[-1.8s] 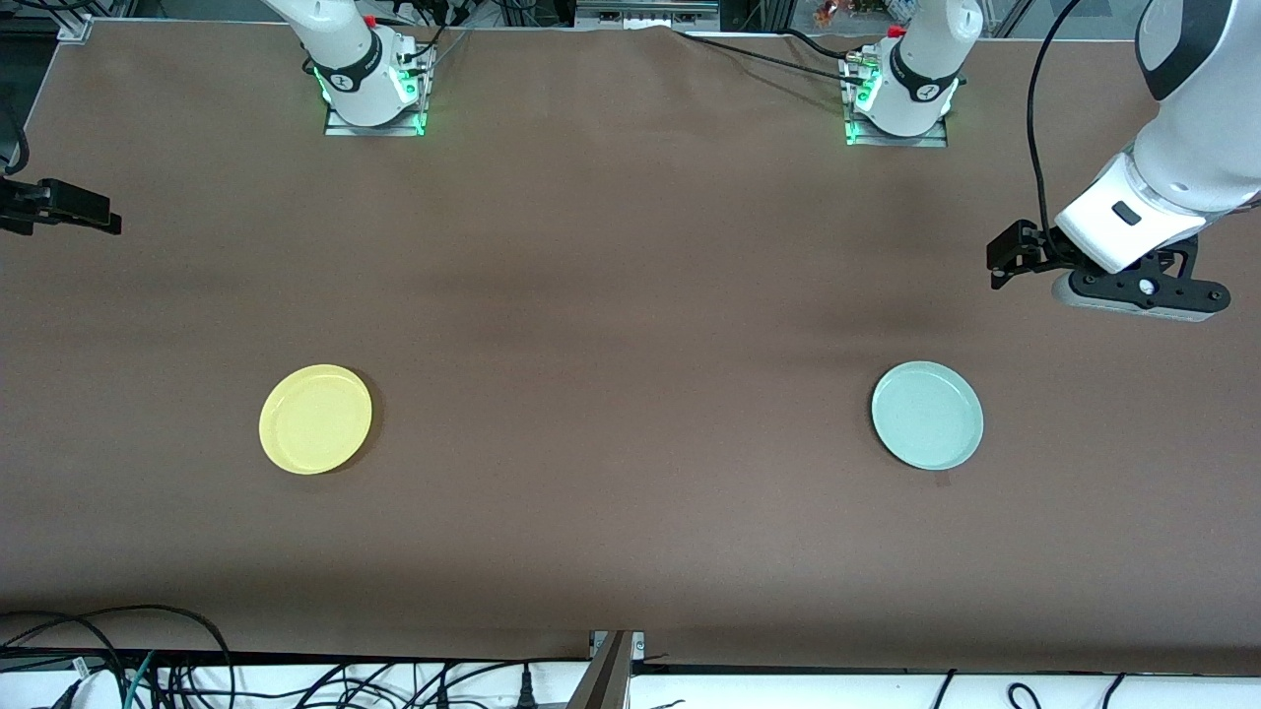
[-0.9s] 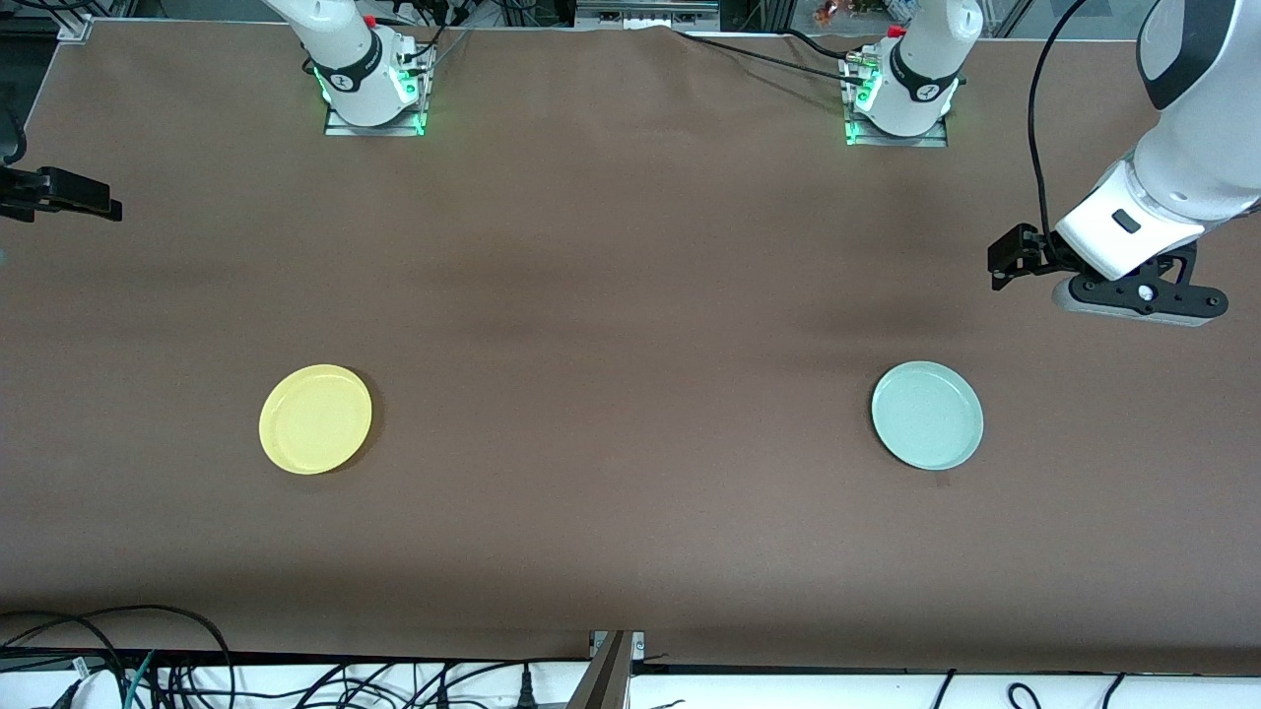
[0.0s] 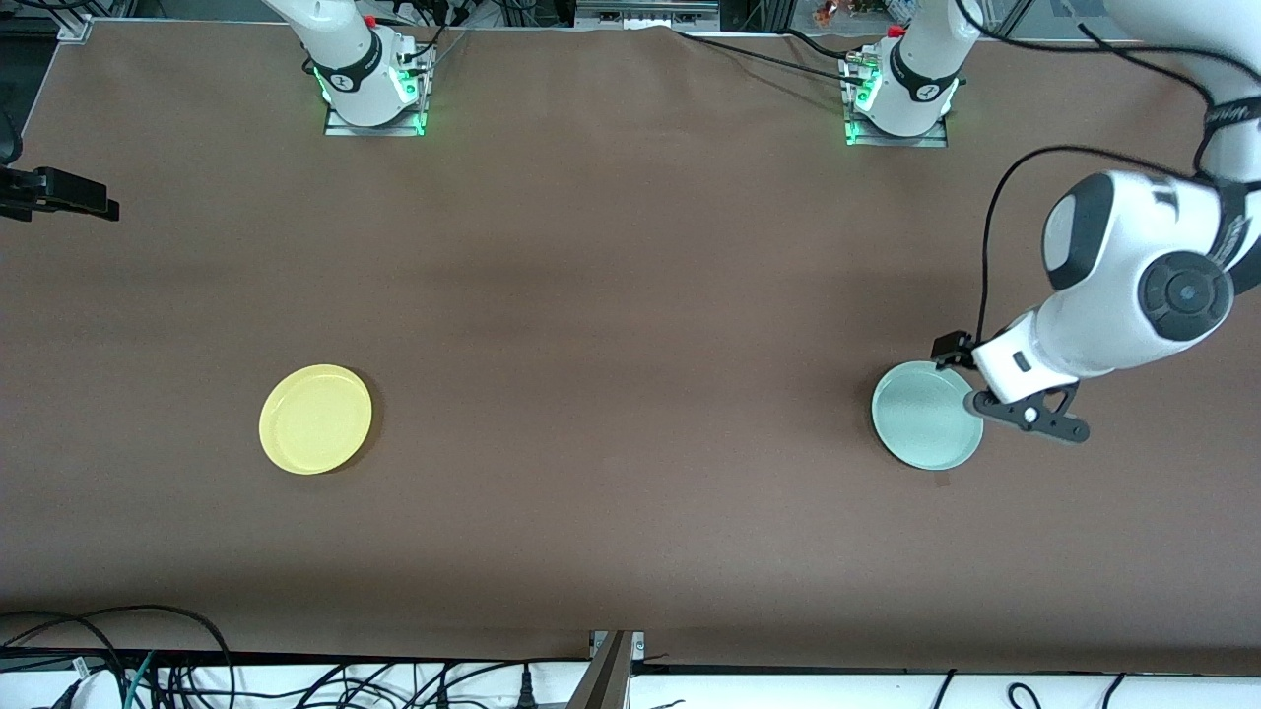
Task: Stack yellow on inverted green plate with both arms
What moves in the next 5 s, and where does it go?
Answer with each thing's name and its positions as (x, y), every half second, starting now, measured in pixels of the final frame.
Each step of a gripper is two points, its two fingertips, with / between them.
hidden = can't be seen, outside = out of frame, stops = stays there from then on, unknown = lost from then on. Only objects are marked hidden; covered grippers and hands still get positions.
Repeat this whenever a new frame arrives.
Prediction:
pale green plate: (926, 416) (926, 416) (926, 416) (926, 416) (924, 413) (920, 410) (900, 400) (869, 373) (820, 338) (777, 324) (741, 326)
robot's left gripper: (941, 364)/(1004, 384) (914, 421)/(967, 453) (935, 439)/(979, 476) (935, 431)/(972, 471) (942, 437)/(963, 461) (954, 448)/(956, 451) (946, 445)/(948, 448) (903, 416)/(904, 419) (836, 365)/(838, 367) (774, 323)/(775, 324) (745, 326)/(746, 326)
robot's right gripper: (33, 212)/(113, 212) (55, 223)/(132, 223) (100, 267)/(169, 266) (170, 341)/(229, 341) (207, 370)/(259, 372) (228, 391)/(277, 395) (244, 403)/(290, 408) (255, 405)/(287, 409) (270, 409)/(273, 410) (271, 409)/(272, 410) (268, 399)/(269, 399)

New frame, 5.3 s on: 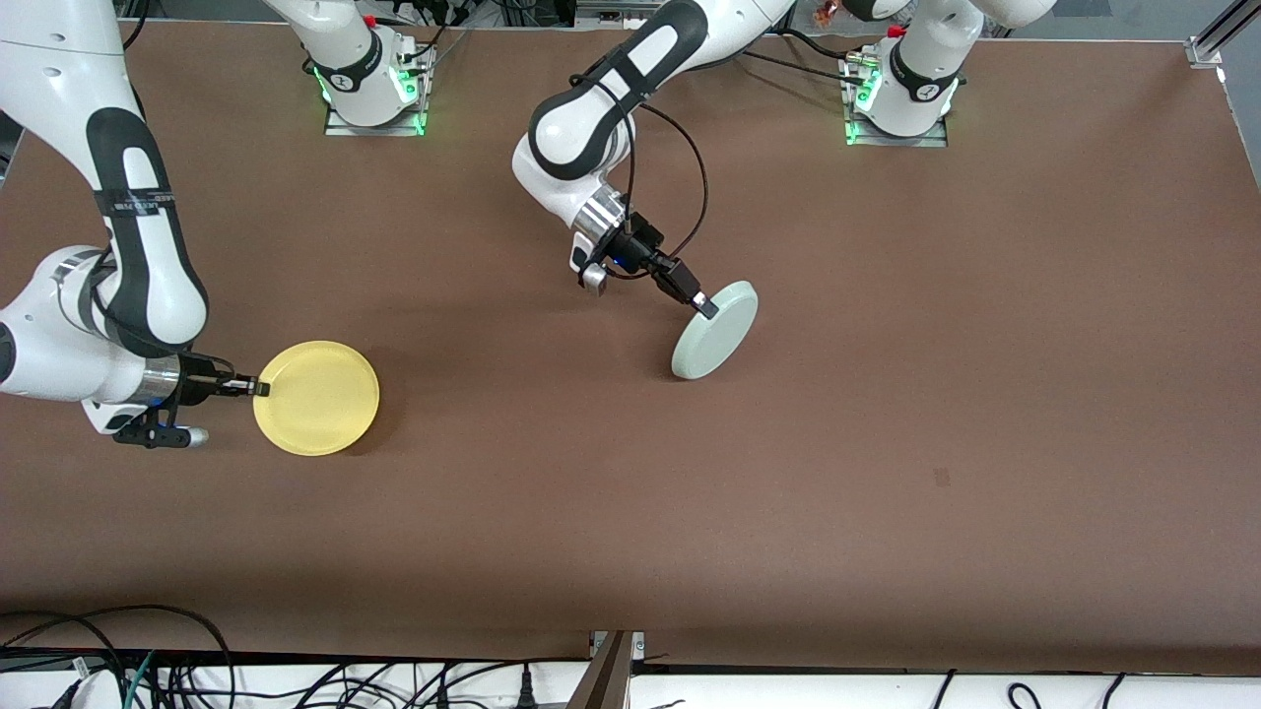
yellow plate: (317, 398) (296, 371) (275, 348) (268, 335) (276, 334) (336, 344) (424, 358) (516, 335) (607, 312) (636, 308) (638, 312)
pale green plate: (713, 329) (701, 320) (679, 311) (649, 311) (642, 321) stops
robot's left gripper: (716, 314)/(716, 314) (698, 294)/(699, 294) (666, 290)/(680, 285) (606, 290)/(651, 290) (576, 299)/(628, 295) (622, 318)/(680, 316) (812, 382)/(884, 390) (960, 358)/(1046, 376) (1046, 310)/(1131, 320) (1061, 286)/(1141, 291) (1047, 268)/(1126, 275)
robot's right gripper: (263, 390)/(265, 390) (245, 365)/(247, 365) (216, 346)/(218, 346) (205, 330)/(207, 330) (219, 332)/(221, 332) (257, 341)/(259, 341) (365, 352)/(367, 352) (496, 325)/(498, 325) (578, 297)/(580, 297) (589, 299)/(591, 299) (590, 307)/(592, 307)

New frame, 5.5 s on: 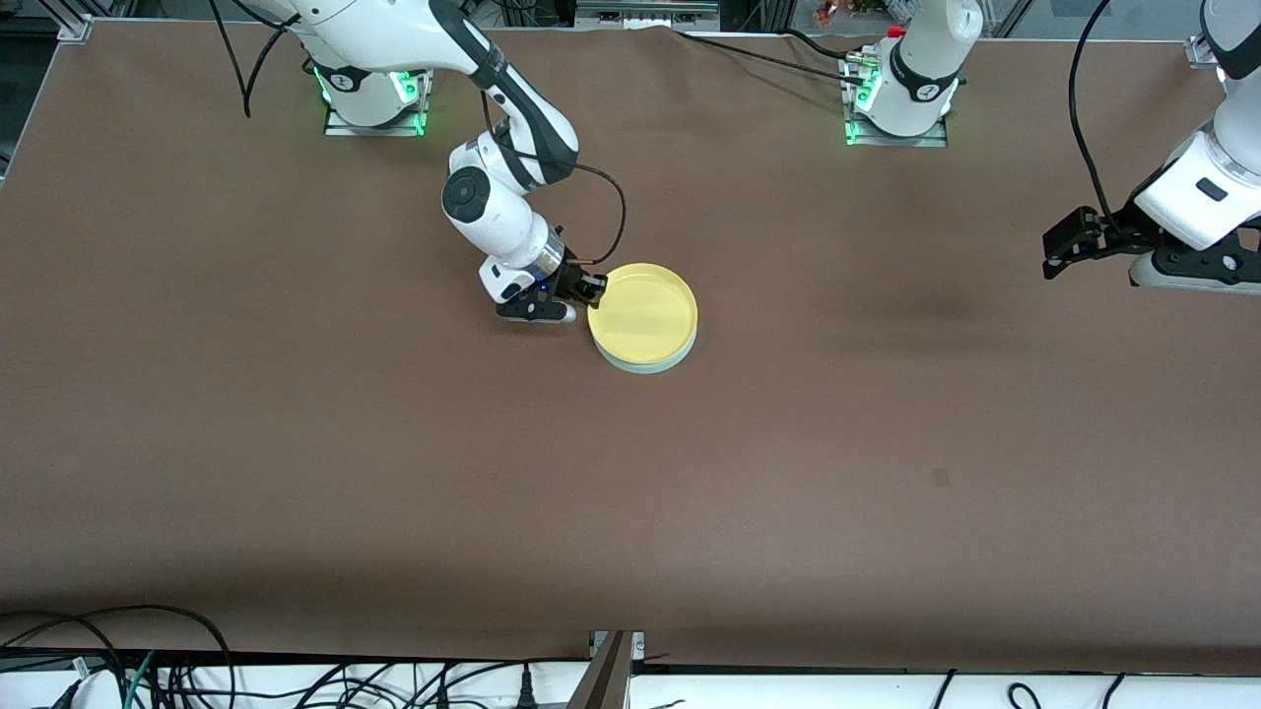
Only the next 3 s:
robot's left gripper: (1047, 271)/(1126, 278) (1040, 277)/(1120, 287) (1038, 279)/(1119, 290) (1027, 278)/(1108, 289) (1022, 275)/(1103, 287) stops
robot's right gripper: (594, 305)/(595, 305) (596, 306)/(599, 306) (553, 321)/(588, 325) (409, 334)/(466, 340) (238, 308)/(304, 309) (120, 256)/(194, 260) (54, 193)/(134, 197)

